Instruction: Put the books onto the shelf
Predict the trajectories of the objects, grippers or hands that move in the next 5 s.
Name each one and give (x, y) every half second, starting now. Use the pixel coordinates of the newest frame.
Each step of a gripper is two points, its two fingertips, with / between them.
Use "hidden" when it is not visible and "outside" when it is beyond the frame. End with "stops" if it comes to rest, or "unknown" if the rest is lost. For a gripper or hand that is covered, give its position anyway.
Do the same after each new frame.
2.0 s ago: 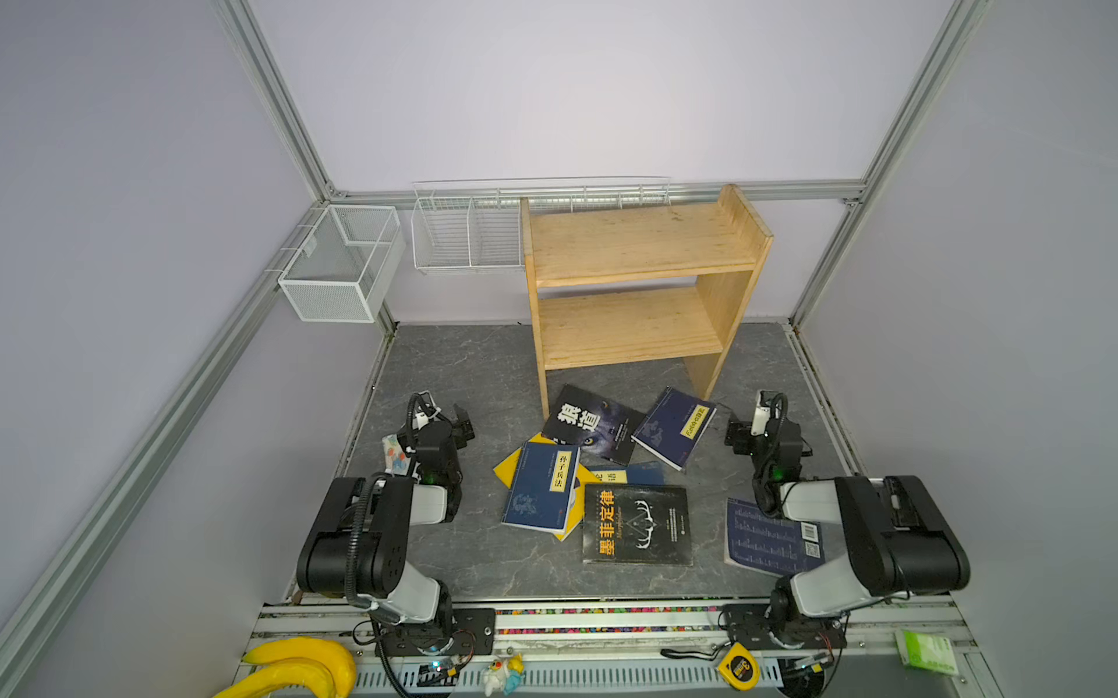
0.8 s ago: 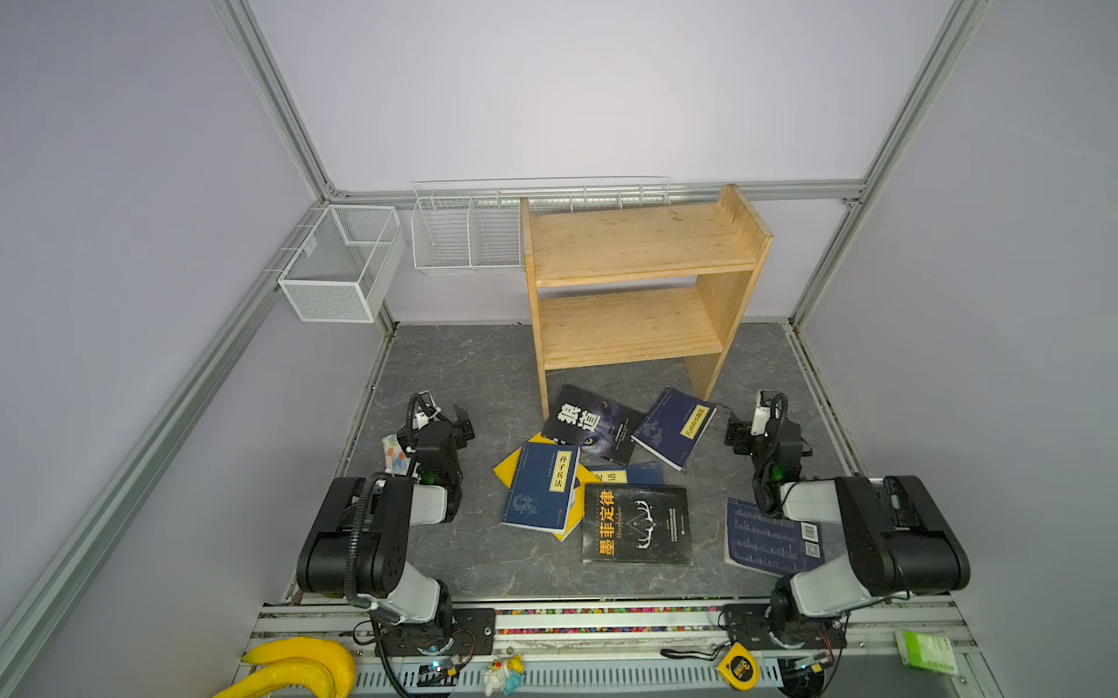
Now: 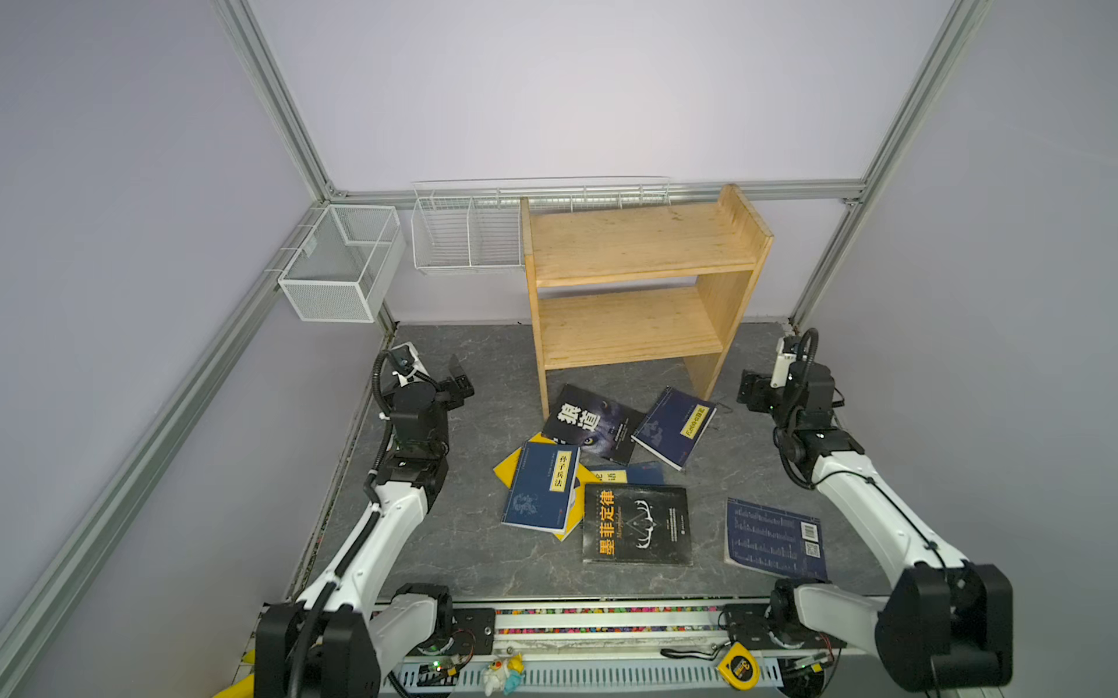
black book with antler cover: (636, 523) (636, 523) (636, 523) (636, 523) (636, 523) (637, 517) (633, 506) (631, 500) (631, 491) (626, 461) (617, 426)
robot's left gripper: (406, 376)/(454, 360) (522, 452)/(555, 434) (552, 463)/(579, 444) (578, 497)/(612, 487) (578, 535)/(618, 530) (591, 530)/(626, 529) (591, 498)/(621, 497) (597, 494)/(619, 492) (599, 490)/(606, 490) (600, 441)/(606, 441) (584, 412)/(590, 413)
robot's right gripper: (744, 373)/(786, 378) (690, 440)/(723, 447) (651, 467)/(684, 470) (673, 513)/(711, 516) (662, 528)/(697, 529) (647, 512)/(684, 514) (642, 511)/(676, 515) (634, 504)/(664, 510) (633, 500)/(663, 506) (644, 463)/(677, 461) (651, 432)/(669, 419)

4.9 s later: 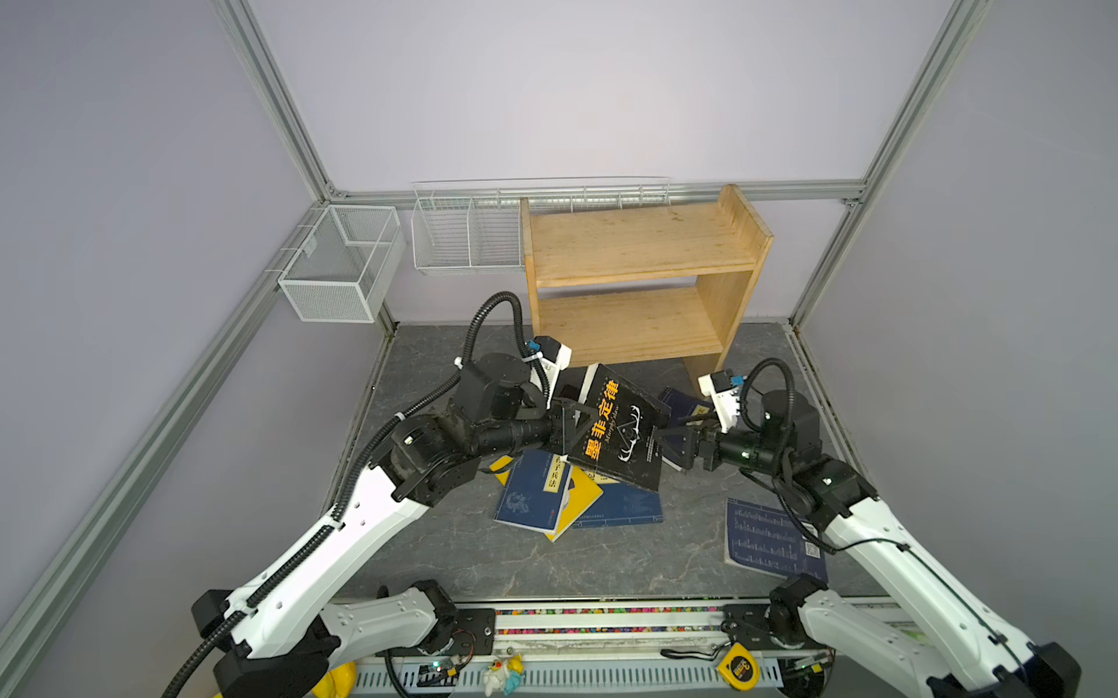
black book with antler cover: (620, 429) (606, 415) (613, 411) (618, 403) (616, 373) (618, 333) (625, 270) (585, 215) (568, 216) (572, 212) (585, 207)
robot's left gripper: (589, 413)/(596, 414) (576, 404)/(582, 406) (580, 402)/(585, 404) (578, 390)/(582, 392) (570, 357)/(574, 358) (571, 329)/(577, 331) (503, 284)/(545, 287) (546, 294)/(577, 288) (548, 265)/(563, 260) (545, 258)/(566, 251) (552, 239)/(578, 229)
robot's right gripper: (654, 434)/(677, 423) (650, 430)/(657, 413) (648, 426)/(657, 413) (654, 420)/(655, 410) (658, 409)/(656, 405) (660, 391)/(659, 389) (662, 328)/(661, 327) (621, 277)/(620, 277) (601, 277)/(599, 278) (599, 273)/(597, 275) (608, 265)/(605, 267)

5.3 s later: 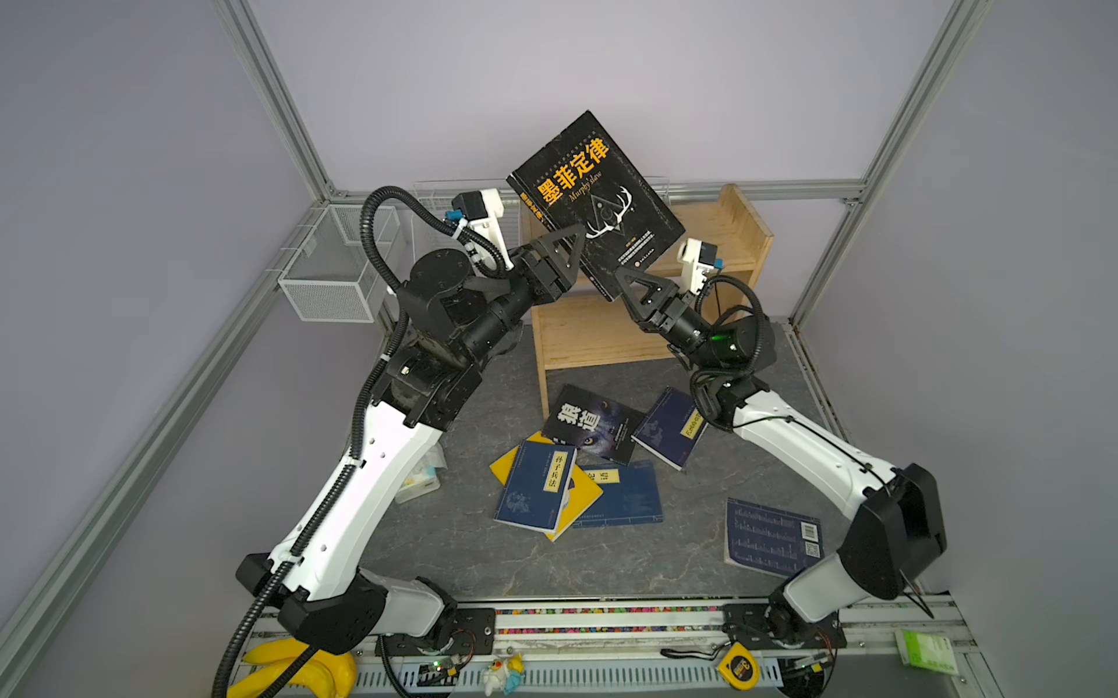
black book with antler cover: (596, 204) (599, 204) (581, 207) (546, 195) (545, 186) (539, 185) (529, 185) (529, 185) (540, 188) (563, 191) (578, 200)
robot's left gripper: (556, 241)/(583, 230) (566, 239)/(589, 231) (570, 234)/(576, 232) (537, 220)/(545, 217) (544, 214)/(552, 213) (539, 208)/(548, 207) (526, 209)/(535, 207) (527, 211)/(536, 209) (540, 213)/(548, 211) (571, 217)/(578, 213) (585, 224)/(590, 218)
robot's right gripper: (616, 270)/(613, 271) (621, 277)/(619, 277) (605, 270)/(603, 273) (614, 257)/(631, 261) (573, 254)/(594, 251) (560, 255)/(581, 250) (556, 254)/(577, 249) (553, 251)/(574, 246) (571, 247)/(597, 241) (635, 250)/(667, 249) (638, 240)/(671, 241)

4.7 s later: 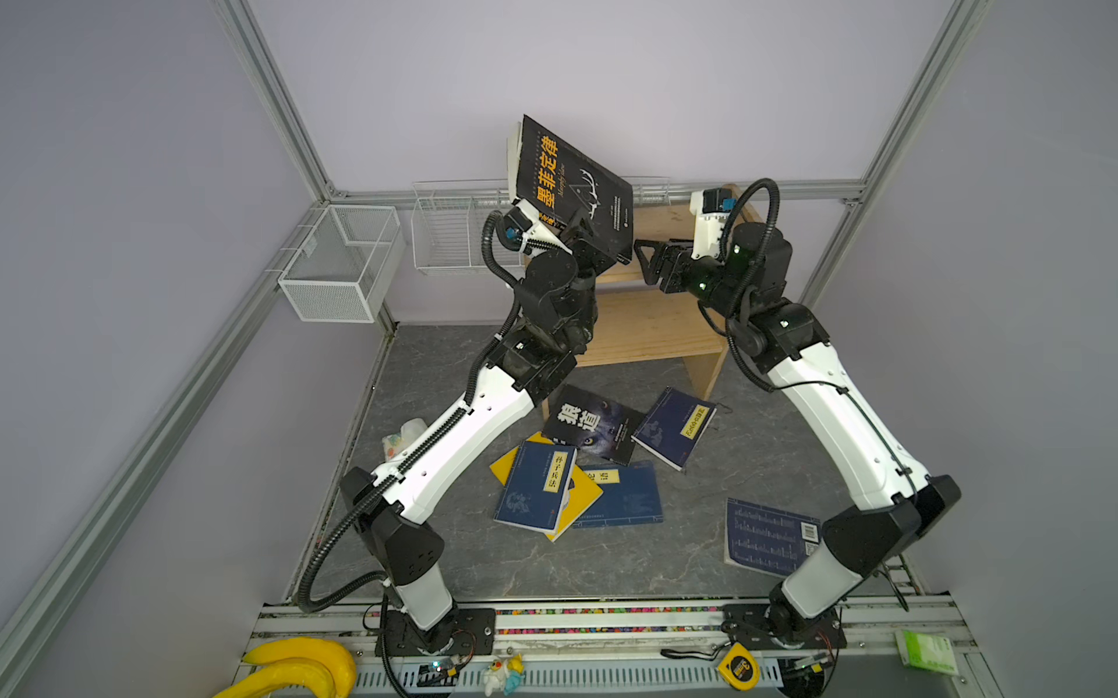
black book with antler cover: (573, 192) (582, 208) (585, 217) (585, 227) (583, 236) (585, 237) (585, 237) (585, 237) (585, 237) (590, 243) (595, 246)
robot's left gripper: (579, 216)/(585, 211) (591, 231)/(596, 226) (599, 238)/(604, 233) (598, 243)/(608, 231) (588, 259)/(609, 235) (549, 277)/(573, 249) (463, 225)/(508, 204) (510, 235)/(563, 221) (526, 233)/(573, 218) (539, 230)/(584, 215) (507, 255)/(558, 244)

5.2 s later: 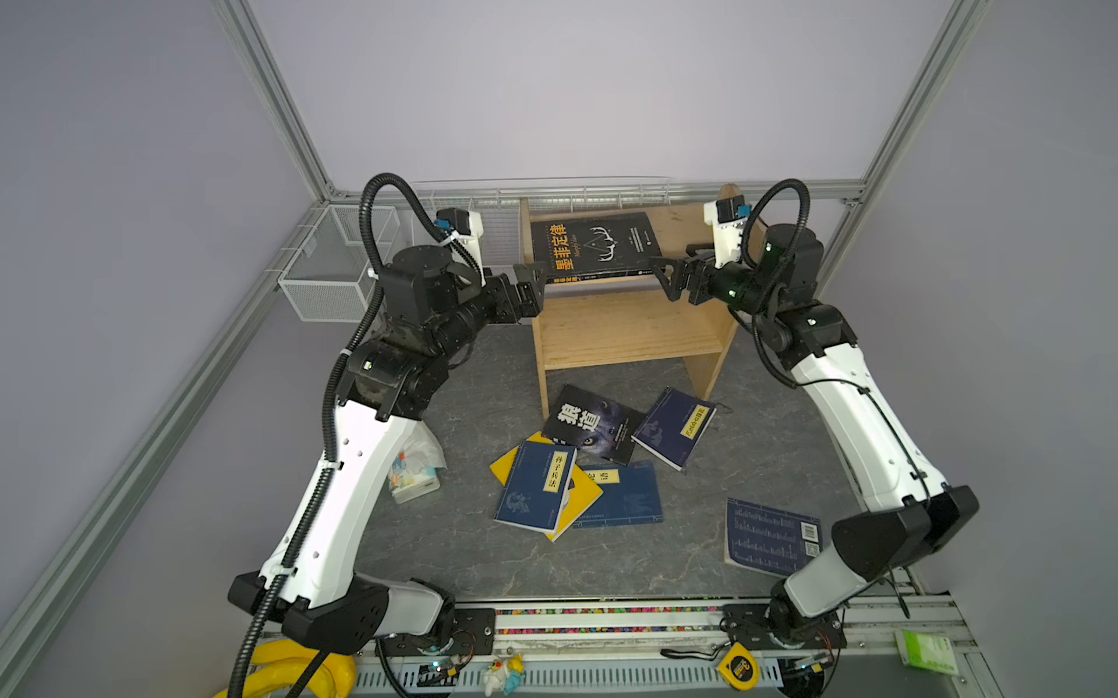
robot's left gripper: (493, 271)/(546, 268) (512, 274)/(559, 276) (515, 277)/(561, 283) (514, 275)/(554, 279) (513, 277)/(552, 281) (502, 300)/(548, 304) (517, 408)/(556, 403) (536, 411)/(572, 404) (538, 420)/(570, 412) (543, 424)/(572, 416) (552, 423)/(577, 413)
robot's right gripper: (650, 261)/(686, 250) (634, 282)/(669, 260) (638, 273)/(670, 255) (632, 270)/(662, 254) (631, 268)/(661, 252) (636, 286)/(679, 264) (667, 382)/(708, 378) (636, 423)/(668, 435) (620, 432)/(646, 445) (609, 444)/(637, 457) (612, 441)/(632, 452)

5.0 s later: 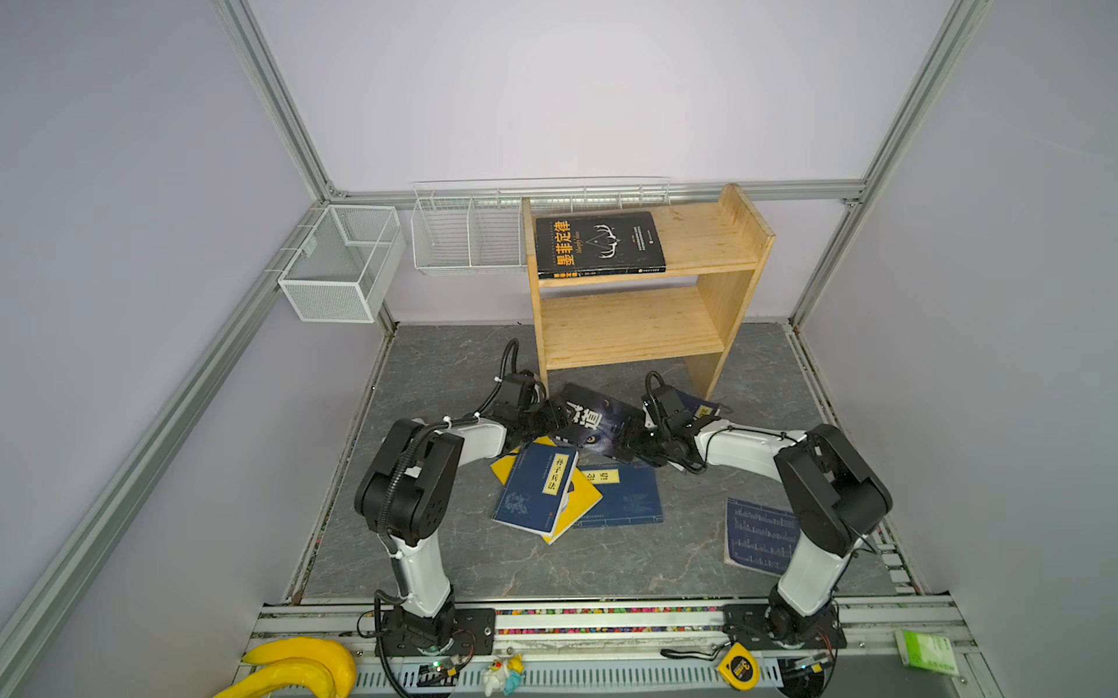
robot's left gripper: (552, 423)/(577, 413) (559, 406)/(580, 392) (566, 453)/(590, 438) (530, 490)/(556, 469) (535, 470)/(561, 448) (550, 462)/(572, 438) (562, 448)/(580, 426) (567, 443)/(580, 423) (570, 438)/(577, 426) (573, 437)/(575, 433) (585, 412)/(589, 409)
robot's right gripper: (612, 441)/(632, 452) (613, 441)/(633, 452) (599, 446)/(619, 454) (603, 467)/(626, 473) (611, 428)/(642, 427) (602, 425)/(630, 422) (587, 427)/(609, 425) (575, 435)/(592, 434) (576, 433)/(588, 434) (578, 434)/(590, 435) (610, 387)/(634, 383)

